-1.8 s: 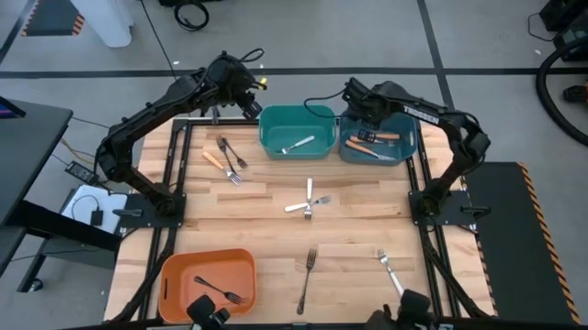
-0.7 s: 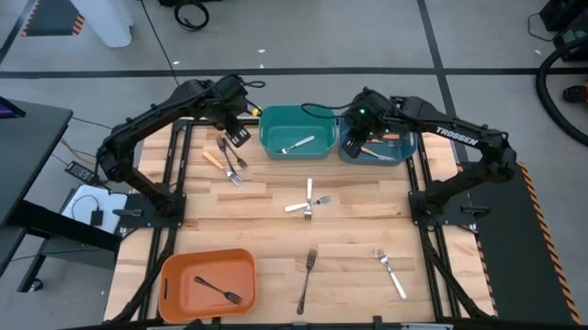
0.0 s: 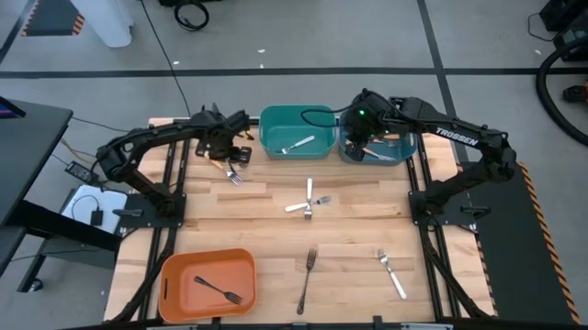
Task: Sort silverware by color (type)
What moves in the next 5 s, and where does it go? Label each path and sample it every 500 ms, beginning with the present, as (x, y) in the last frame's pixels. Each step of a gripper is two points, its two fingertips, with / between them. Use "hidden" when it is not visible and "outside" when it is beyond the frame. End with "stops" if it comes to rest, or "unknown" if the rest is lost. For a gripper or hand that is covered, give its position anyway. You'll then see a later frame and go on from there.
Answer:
orange-handled fork: (222, 168) (222, 168) (223, 167) (224, 167) (225, 166) (230, 164) (228, 154) (243, 127) (255, 108) (269, 105) (282, 107)
robot's left gripper: (225, 161)/(233, 163) (226, 171)/(234, 169) (222, 171)/(229, 167) (227, 175)/(233, 171) (226, 172)/(230, 171) (230, 174)/(231, 173) (227, 167)/(228, 167) (243, 136)/(244, 136) (256, 122)/(257, 122) (269, 122)/(270, 122) (285, 121)/(286, 122)
robot's right gripper: (346, 138)/(348, 133) (346, 138)/(348, 133) (346, 138)/(348, 133) (346, 138)/(348, 133) (346, 138)/(348, 133) (346, 138)/(348, 133) (345, 137)/(347, 132) (342, 134)/(345, 130) (306, 111)/(311, 107) (280, 100)/(285, 97) (279, 102)/(284, 99)

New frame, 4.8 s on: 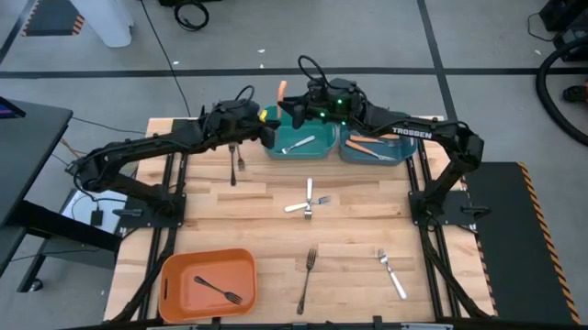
orange-handled fork: (279, 106) (287, 109) (294, 111) (348, 127) (378, 138) (373, 139) (370, 140) (371, 144) stops
robot's left gripper: (279, 122)/(280, 122) (287, 123)/(288, 124) (286, 121)/(289, 123) (269, 101)/(274, 105) (266, 97)/(271, 102) (257, 88)/(263, 91) (253, 84)/(259, 87) (253, 85)/(259, 88) (246, 101)/(252, 102) (219, 138)/(226, 138) (224, 155)/(231, 155)
robot's right gripper: (279, 103)/(283, 99) (281, 100)/(283, 98) (286, 103)/(287, 101) (342, 106)/(344, 104) (361, 131)/(362, 128) (365, 132)/(366, 128) (372, 133)/(374, 129) (361, 124)/(365, 117) (354, 102)/(360, 97) (351, 98)/(356, 92) (351, 98)/(356, 92)

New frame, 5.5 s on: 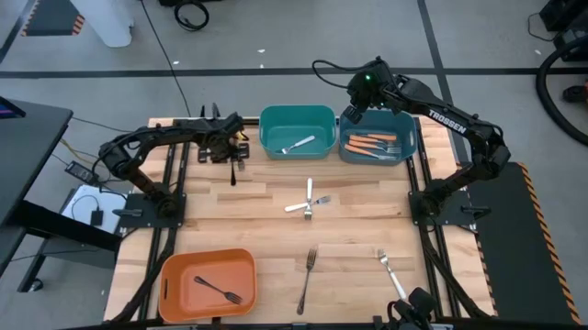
dark metal fork: (232, 159) (232, 159) (231, 156) (227, 151) (230, 127) (257, 105) (269, 117) (250, 166) (224, 226) (214, 269) (220, 279)
robot's left gripper: (228, 162)/(234, 161) (229, 166)/(235, 165) (230, 166)/(231, 166) (230, 159)/(231, 159) (225, 134)/(225, 134) (258, 106)/(259, 106) (275, 116)/(276, 116) (249, 166)/(249, 167) (217, 234)/(217, 235) (201, 274)/(201, 275) (212, 283)/(212, 284)
robot's right gripper: (351, 98)/(356, 92) (351, 99)/(356, 93) (352, 99)/(356, 93) (352, 99)/(356, 93) (350, 98)/(356, 92) (319, 97)/(323, 92) (306, 104)/(308, 99) (306, 103)/(309, 97) (311, 105)/(314, 100) stops

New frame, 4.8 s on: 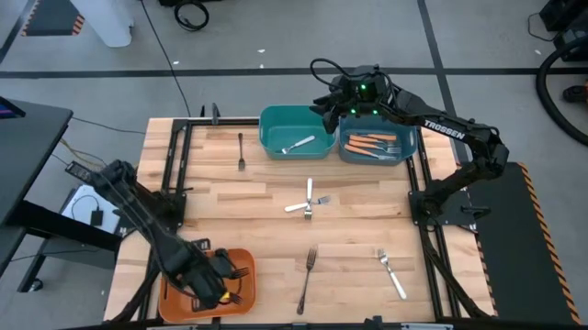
white-handled fork: (309, 199) (309, 199) (309, 199) (309, 199) (309, 199) (309, 199) (309, 199) (309, 199) (310, 199) (305, 185) (306, 118)
robot's left gripper: (209, 280)/(209, 281) (207, 280)/(208, 283) (207, 282)/(210, 289) (231, 209)/(236, 215) (229, 132)/(235, 137) (234, 99)/(240, 105) (227, 83)/(232, 88) (222, 81)/(227, 86) (222, 81)/(227, 86) stops
robot's right gripper: (310, 109)/(313, 103) (309, 112)/(312, 106) (314, 115)/(316, 109) (326, 127)/(328, 120) (321, 143)/(325, 138) (311, 162)/(318, 159) (303, 191)/(311, 190) (305, 199)/(314, 198) (307, 201)/(313, 200) (305, 195)/(308, 195) (299, 109)/(301, 108)

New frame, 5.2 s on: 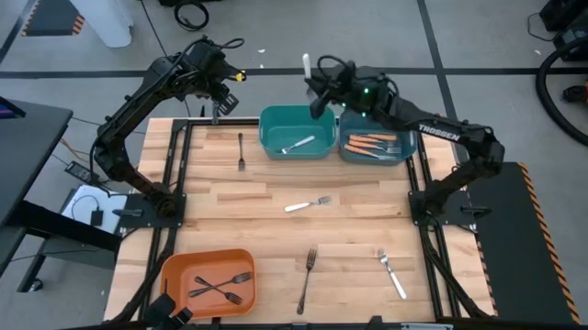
small dark metal fork: (241, 153) (241, 153) (241, 153) (241, 153) (241, 153) (241, 153) (241, 153) (241, 153) (241, 153) (241, 155) (243, 173)
white-handled fork: (309, 80) (309, 97) (309, 114) (309, 128) (308, 131) (307, 135) stops
robot's left gripper: (220, 85)/(225, 90) (222, 82)/(227, 87) (224, 79)/(230, 82) (224, 79)/(230, 83) (222, 82)/(228, 86) (224, 114)/(230, 116) (232, 140)/(238, 141) (238, 154)/(244, 153) (239, 158)/(245, 157) (240, 165)/(246, 164) (240, 189)/(246, 189)
robot's right gripper: (306, 79)/(308, 77) (310, 109)/(310, 106) (311, 127)/(311, 125) (307, 127)/(308, 123) (304, 112)/(306, 105) (326, 71)/(332, 64) (321, 77)/(326, 70) stops

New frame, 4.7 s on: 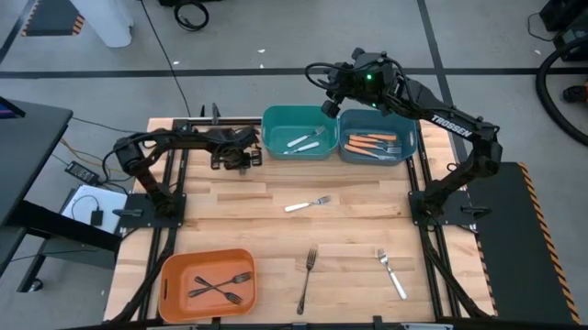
small dark metal fork: (242, 157) (243, 183) (248, 181) (248, 180) (248, 180) (247, 179) (229, 196) (207, 228) (198, 263) (207, 271) (212, 269)
robot's left gripper: (240, 168)/(246, 168) (241, 195)/(247, 195) (248, 182)/(254, 182) (246, 180)/(252, 180) (247, 183)/(248, 183) (246, 182)/(246, 182) (229, 197)/(229, 197) (204, 231)/(204, 232) (187, 263)/(187, 263) (203, 272)/(203, 273) (207, 267)/(207, 273)
robot's right gripper: (319, 81)/(323, 72) (319, 81)/(323, 72) (319, 81)/(323, 72) (319, 81)/(324, 72) (319, 81)/(324, 72) (320, 81)/(324, 73) (321, 80)/(326, 72) (319, 92)/(324, 84) (311, 118)/(317, 113) (306, 138)/(311, 132) (306, 141)/(311, 135)

